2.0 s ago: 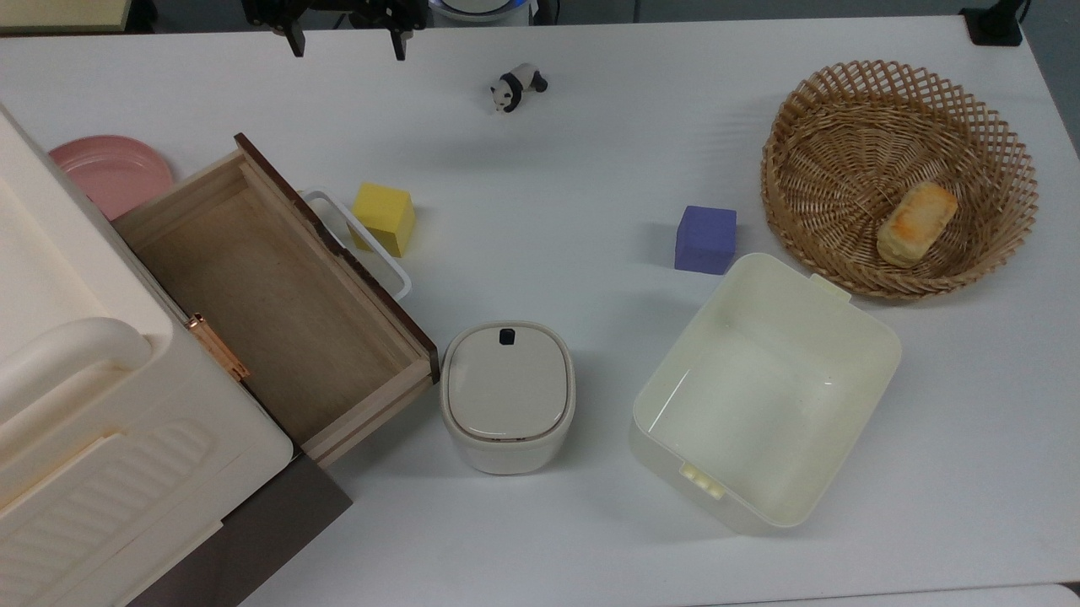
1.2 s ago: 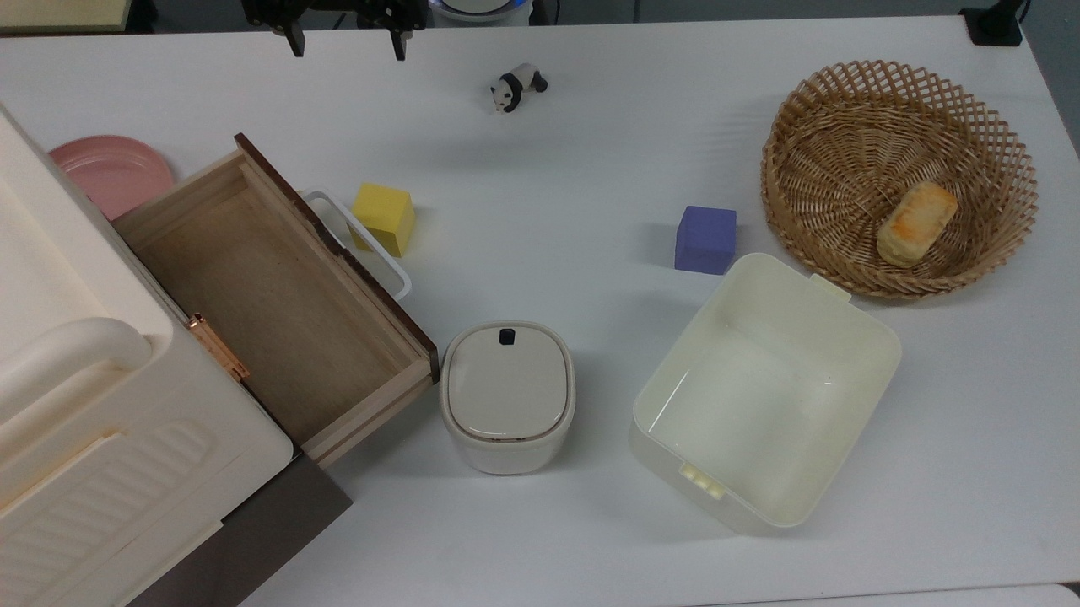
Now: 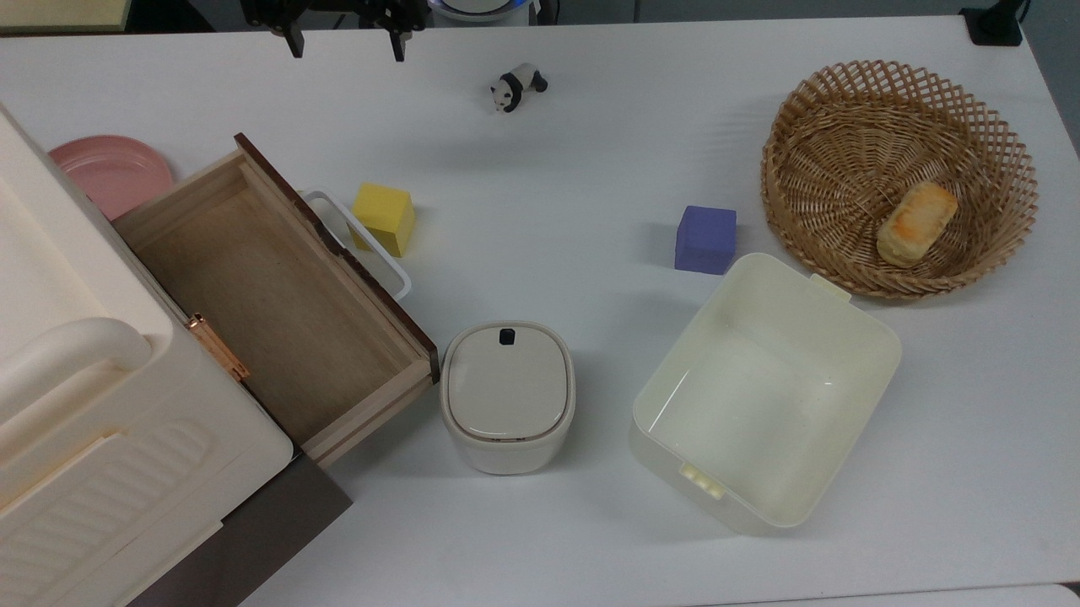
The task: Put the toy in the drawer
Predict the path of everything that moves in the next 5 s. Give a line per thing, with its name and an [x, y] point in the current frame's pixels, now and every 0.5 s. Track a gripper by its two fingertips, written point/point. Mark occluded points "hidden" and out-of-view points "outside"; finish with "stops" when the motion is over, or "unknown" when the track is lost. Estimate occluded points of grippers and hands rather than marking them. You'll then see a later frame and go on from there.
robot gripper: [297, 57]/[400, 61] [295, 57]/[397, 61] [298, 60]/[399, 64] [302, 65]/[403, 68] [308, 71]/[407, 75] [313, 84]/[412, 86] [336, 130]/[432, 126] [375, 103]/[471, 95] [490, 123]/[579, 100] [583, 193]/[667, 174] [640, 231]/[718, 218]

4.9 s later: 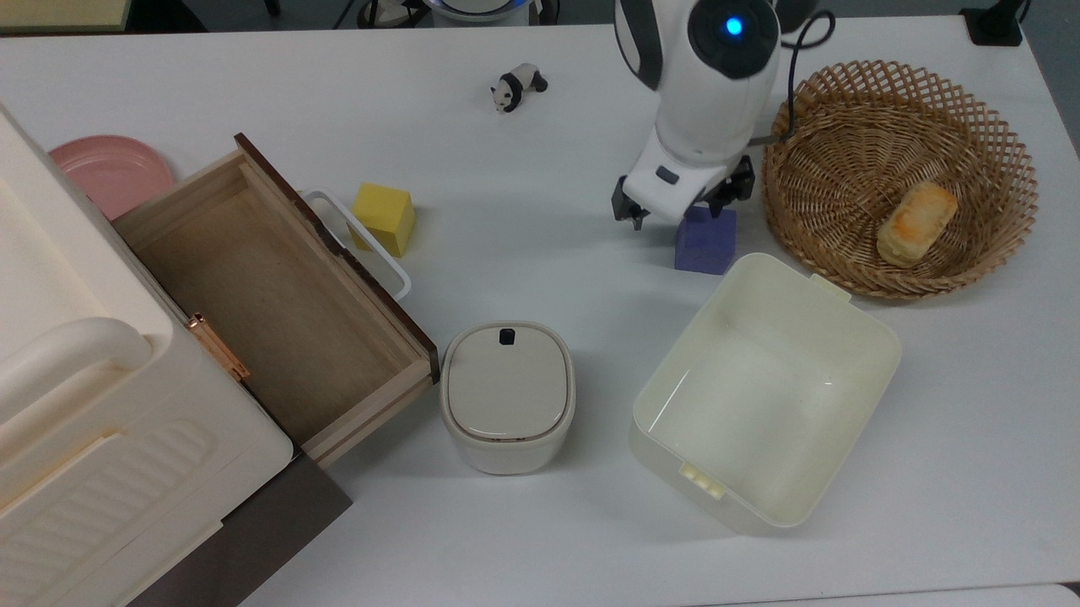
robot gripper: [638, 229]/[715, 216] [655, 246]/[732, 236] [643, 253]/[721, 244] [650, 250]/[729, 241] [661, 246]/[740, 236] [666, 244]/[741, 234] [674, 242]/[733, 232] [653, 228]/[700, 221] [608, 217]/[662, 211] [570, 210]/[656, 200] [540, 174]/[624, 158]

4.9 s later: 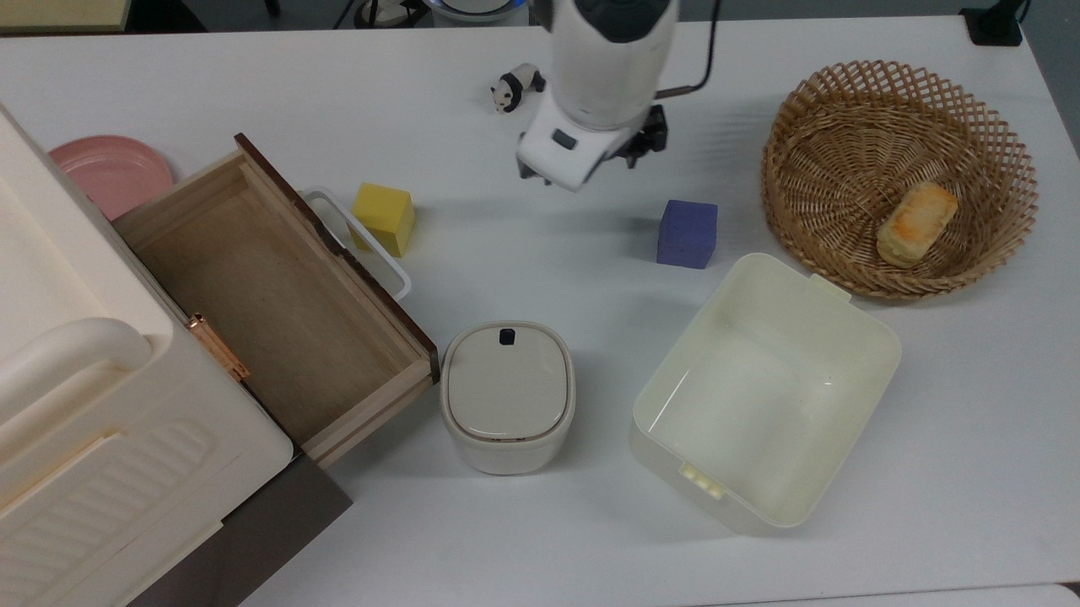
panda toy: [518, 88] hidden [518, 88] [518, 88] [518, 88] [518, 88] [520, 89] [523, 83] [532, 31] [494, 148] [459, 173]
robot gripper: [547, 184]/[631, 167] [490, 104]/[569, 92] [460, 73]/[539, 81] [484, 84]/[557, 94] [493, 89]/[557, 98] [497, 89]/[543, 95] [506, 91]/[531, 94] [509, 86]/[533, 90] [517, 34]/[542, 38] [446, 66]/[457, 68] [448, 102]/[459, 107]

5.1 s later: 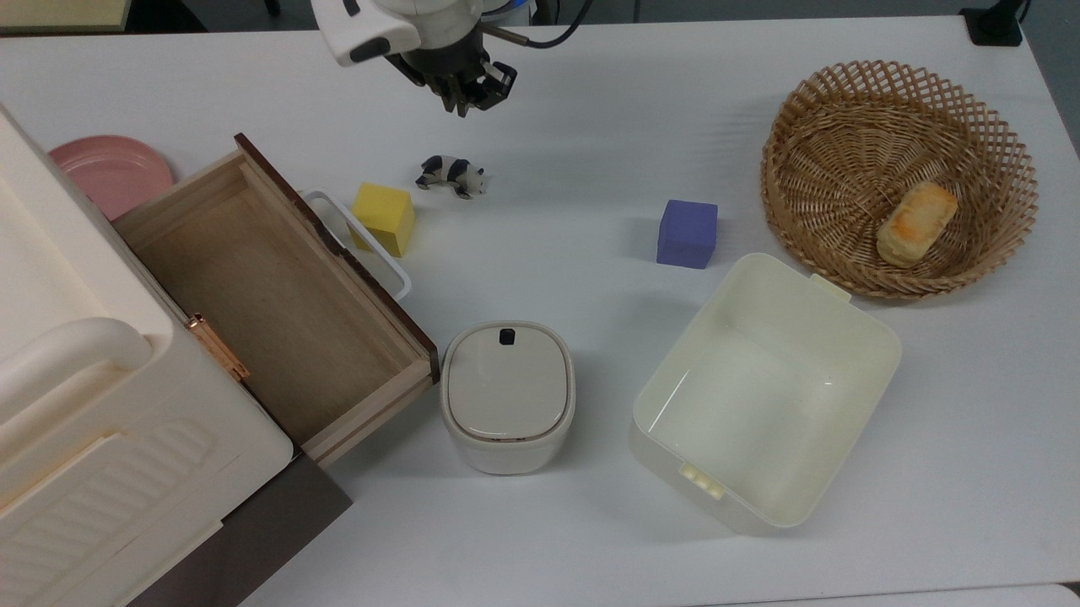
robot gripper: [451, 111]/[462, 116] [422, 113]/[457, 116] [374, 124]/[456, 102] [385, 147]/[454, 106] [409, 172]/[464, 132] [431, 186]/[475, 152] [441, 187]/[471, 161] [444, 184]/[466, 166] [440, 177]/[462, 157] [437, 177]/[467, 154] [440, 191]/[475, 166]

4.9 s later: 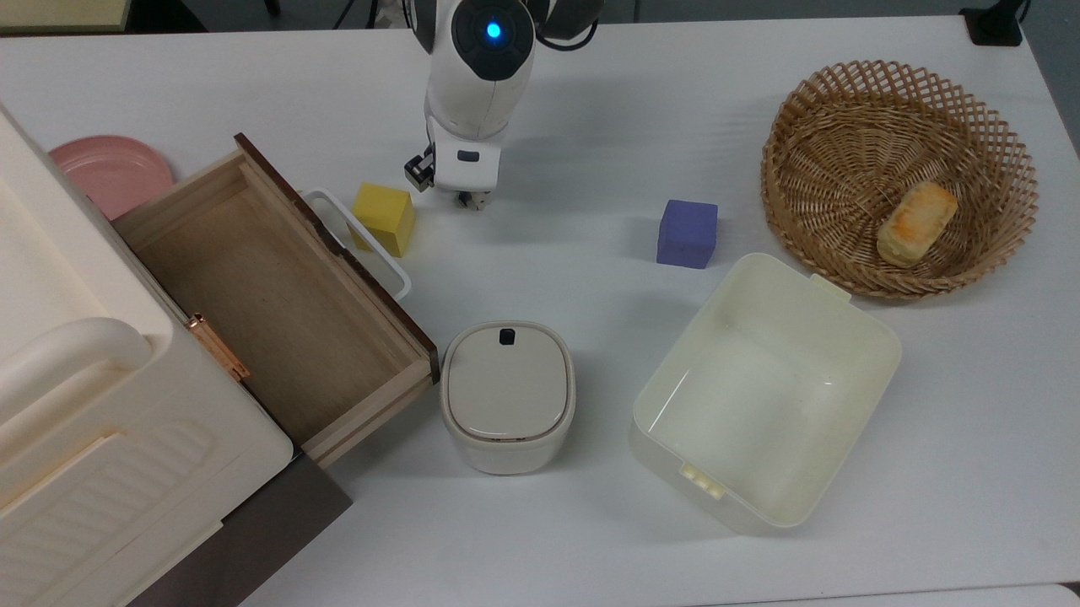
panda toy: [464, 184] [464, 189] [463, 182] [467, 126] [346, 129] [272, 213] [250, 264] [236, 312] stops
robot gripper: [439, 191]/[476, 165] [449, 191]/[471, 175] [447, 182]/[469, 168] [447, 117]/[471, 106] [335, 108]/[358, 101] [267, 190]/[291, 187] [243, 241]/[268, 240] [194, 216]/[280, 227] [251, 74]/[356, 85] [273, 65]/[378, 75] [271, 66]/[375, 76]

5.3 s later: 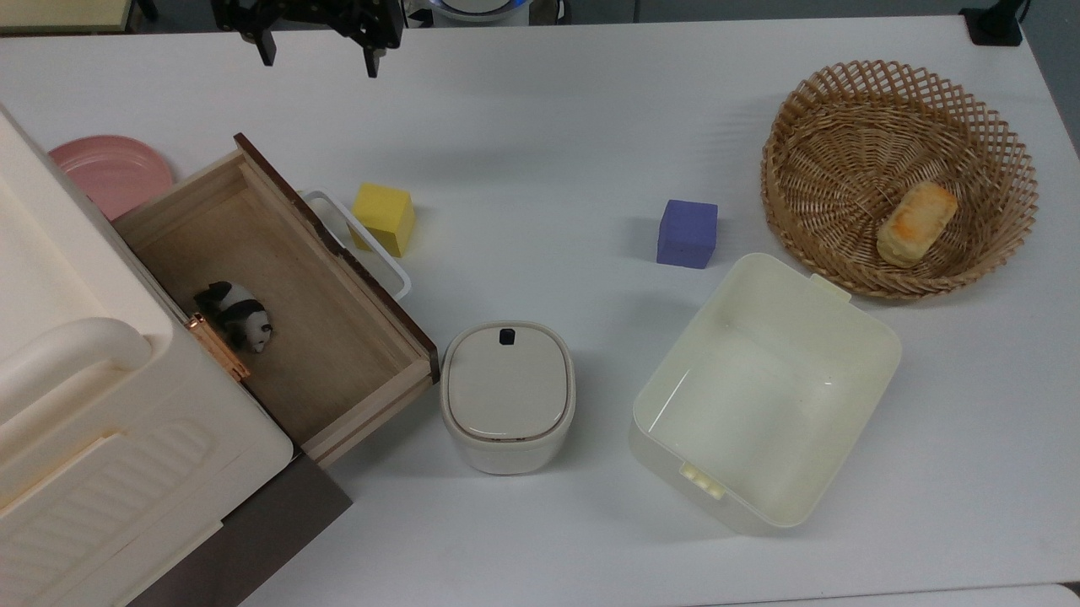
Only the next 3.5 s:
robot gripper: [268, 66]/[373, 76] [255, 62]/[360, 74] [263, 64]/[366, 76] [258, 62]/[361, 74] [253, 61]/[358, 74] [255, 76]/[359, 90] [259, 89]/[361, 102] [251, 84]/[352, 99]

